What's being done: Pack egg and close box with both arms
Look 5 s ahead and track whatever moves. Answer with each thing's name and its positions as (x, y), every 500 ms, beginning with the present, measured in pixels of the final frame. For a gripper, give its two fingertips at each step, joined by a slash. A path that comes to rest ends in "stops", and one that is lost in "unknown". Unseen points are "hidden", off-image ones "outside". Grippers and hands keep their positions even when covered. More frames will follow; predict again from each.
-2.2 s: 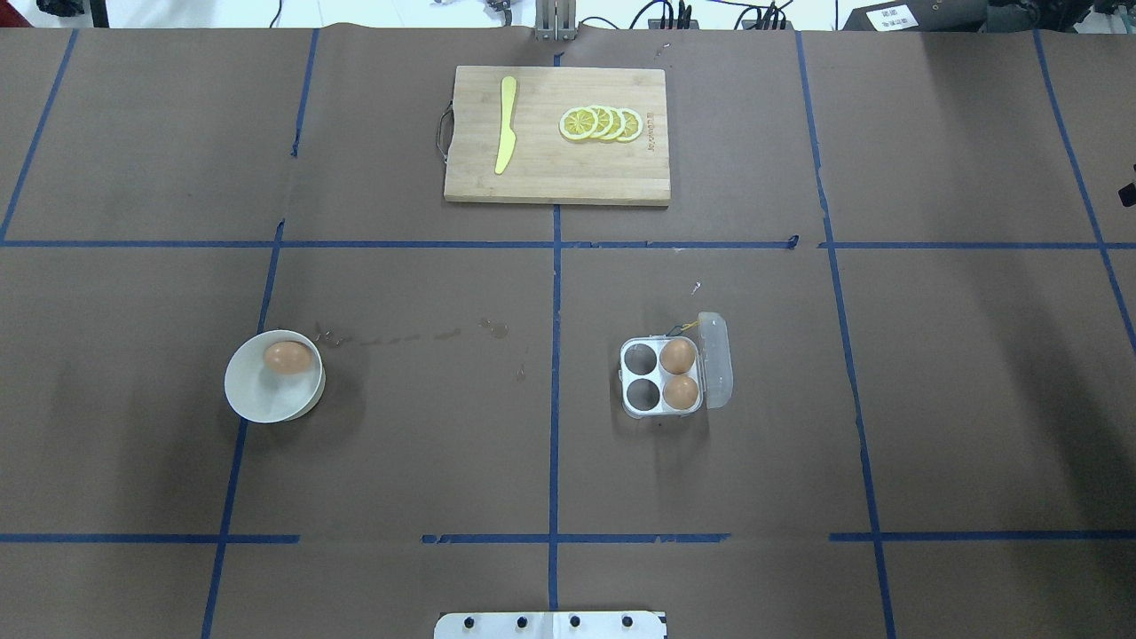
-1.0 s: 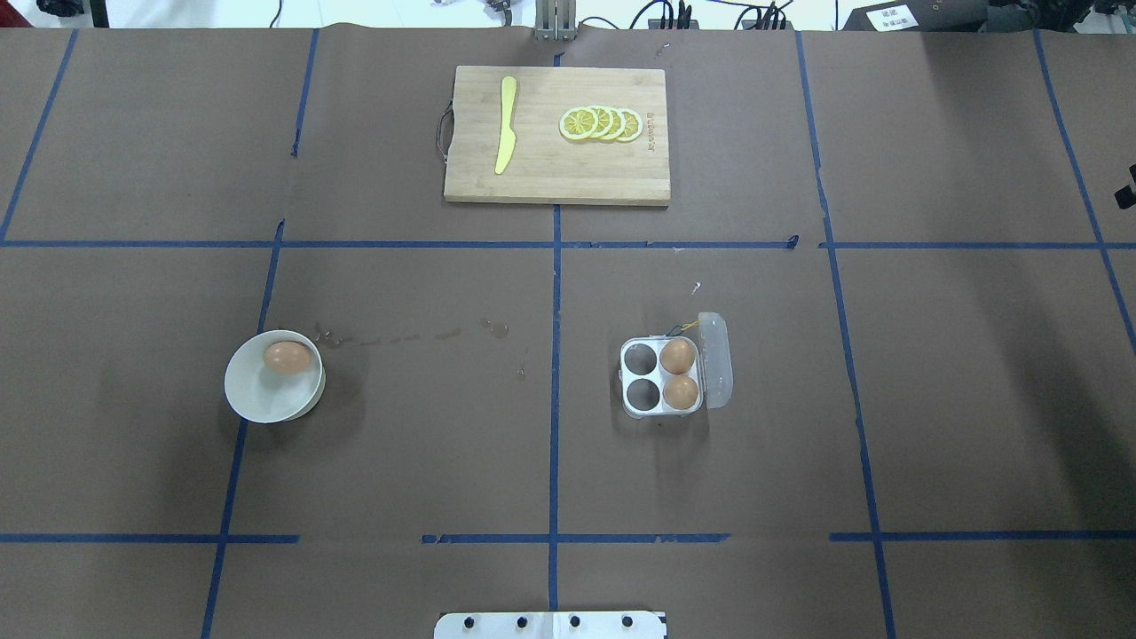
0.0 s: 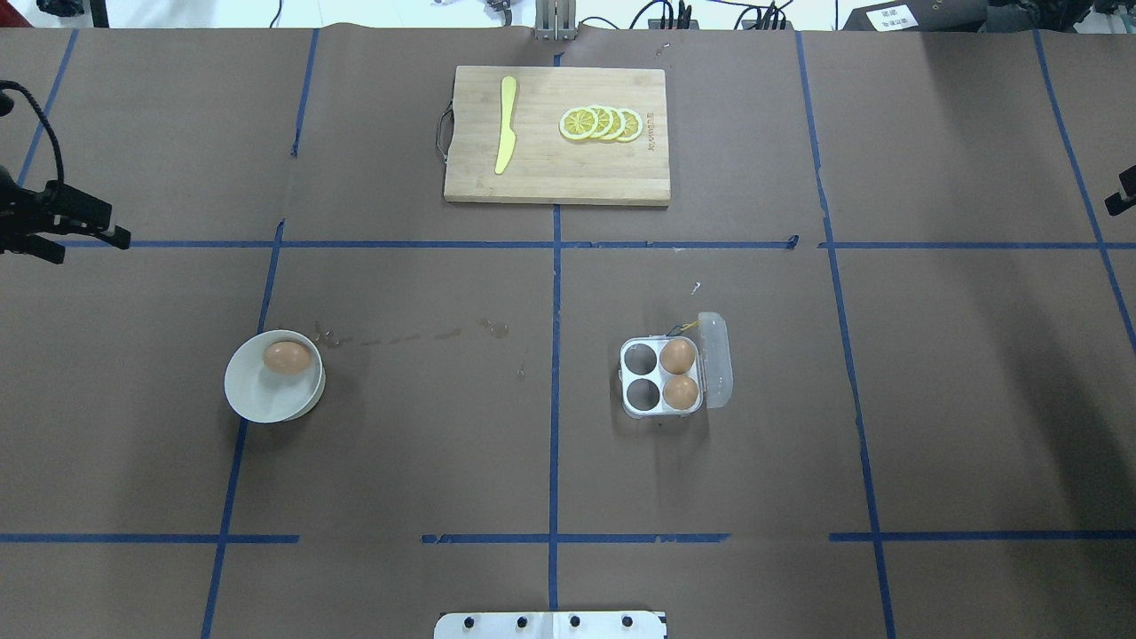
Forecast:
brown egg: (288, 357) (288, 357) (288, 357) (288, 357) (288, 357) (287, 357) (279, 363) (276, 365) (270, 373) stops
robot's left gripper: (67, 256)/(129, 242) (197, 298)/(258, 260) (264, 351)/(307, 296) (275, 381)/(307, 325) (274, 388)/(302, 340) (276, 389)/(300, 347) (268, 395)/(291, 356) (265, 396)/(288, 357) (260, 396)/(284, 356) stops

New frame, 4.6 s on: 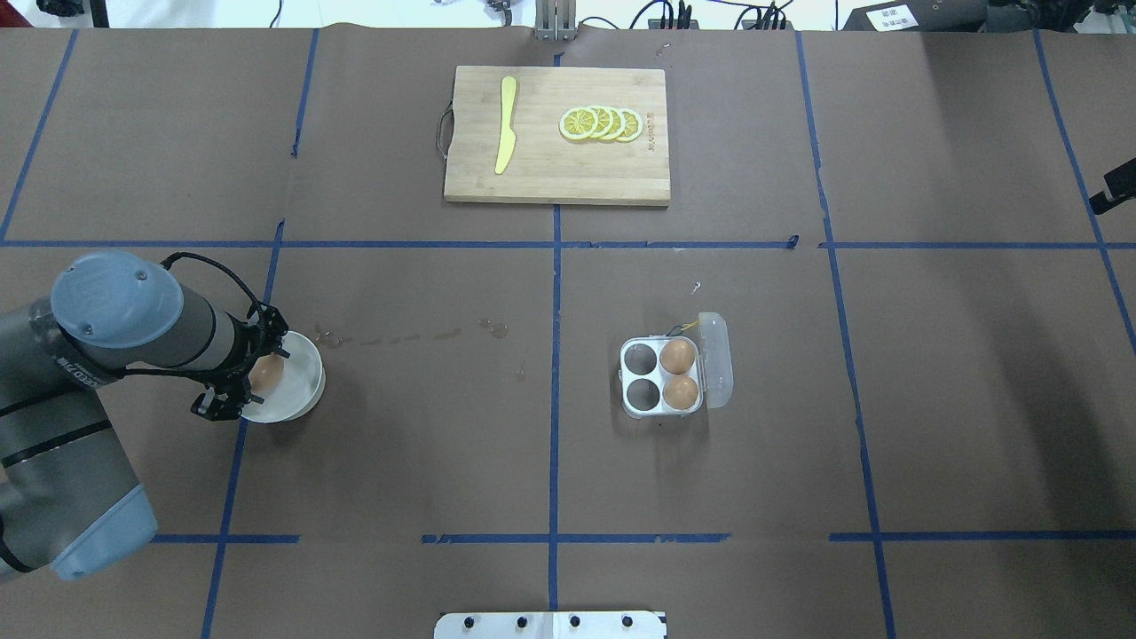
brown egg: (264, 373) (263, 373) (261, 373) (261, 375) (261, 377) (286, 366) (328, 344) (375, 327) (459, 354) (543, 381) (623, 406)
robot's left gripper: (257, 396)/(281, 356) (255, 398)/(281, 354) (249, 399)/(278, 350) (248, 400)/(277, 351) (248, 400)/(276, 353) (249, 397)/(274, 356) (275, 377)/(300, 333) (358, 346)/(386, 303) (456, 359)/(493, 323) (561, 391)/(603, 364) (603, 418)/(647, 396)

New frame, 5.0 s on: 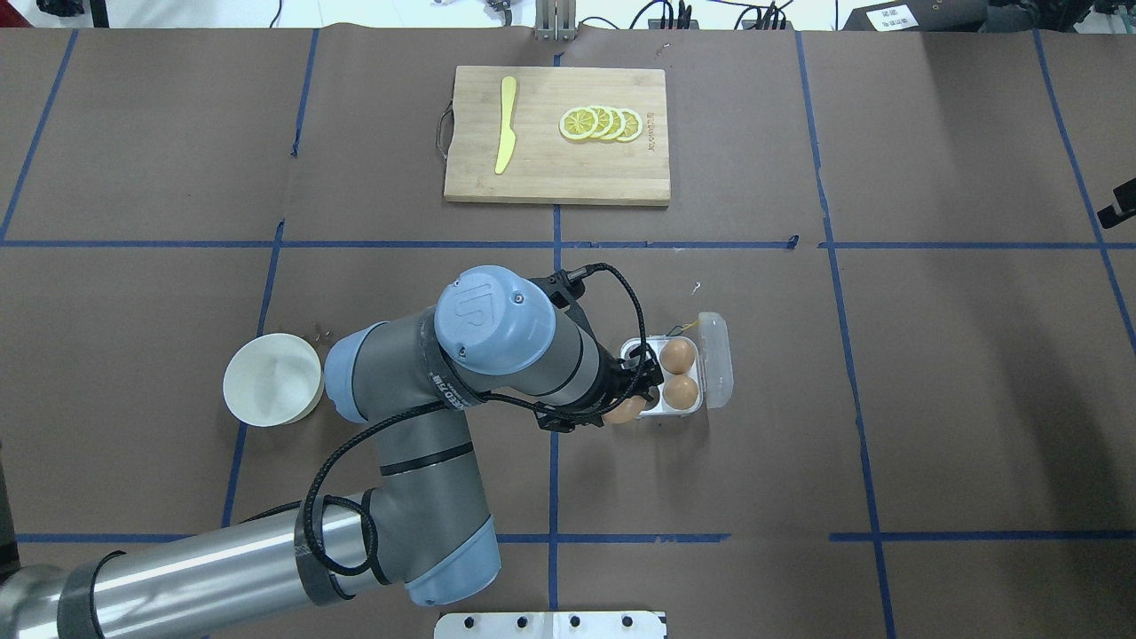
brown egg: (623, 406) (633, 400) (643, 394) (653, 387) (650, 390) stops
robot's left gripper: (601, 417)/(645, 396) (622, 413)/(666, 393) (621, 399)/(665, 381) (628, 395)/(672, 378) (632, 393)/(675, 376) (632, 392)/(678, 375) (622, 394)/(687, 369) (604, 375)/(670, 350) (480, 302)/(551, 284) (303, 211)/(376, 210) (101, 147)/(176, 167)
robot's right gripper: (1102, 226)/outside (1102, 227)/outside (1102, 227)/outside (1102, 228)/outside (1102, 228)/outside (1102, 229)/outside (1102, 229)/outside (1086, 226)/outside (990, 230)/(1053, 232) (875, 260)/(936, 266) (823, 316)/(844, 319)

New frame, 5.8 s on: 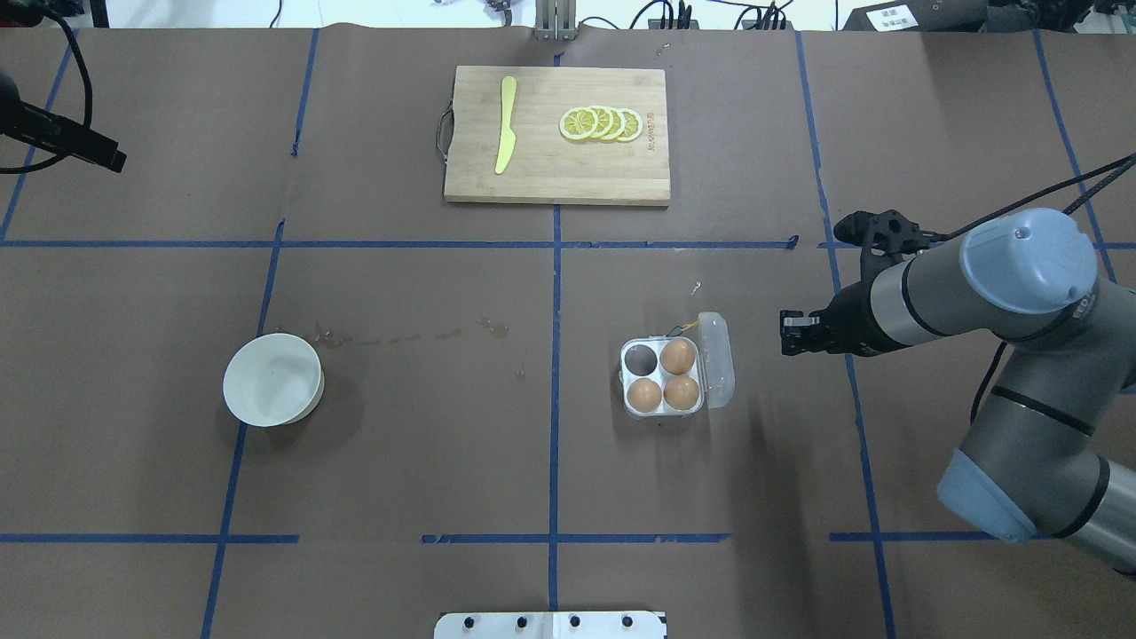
robot's left gripper: (40, 138)/(114, 163) (38, 136)/(112, 162) outside/(69, 149) outside outside outside outside outside outside outside outside
robot's right gripper: (728, 351)/(728, 351) (659, 358)/(659, 358) (716, 301)/(716, 301) (860, 250)/(860, 250) (1053, 231)/(1062, 232) outside outside outside outside outside outside

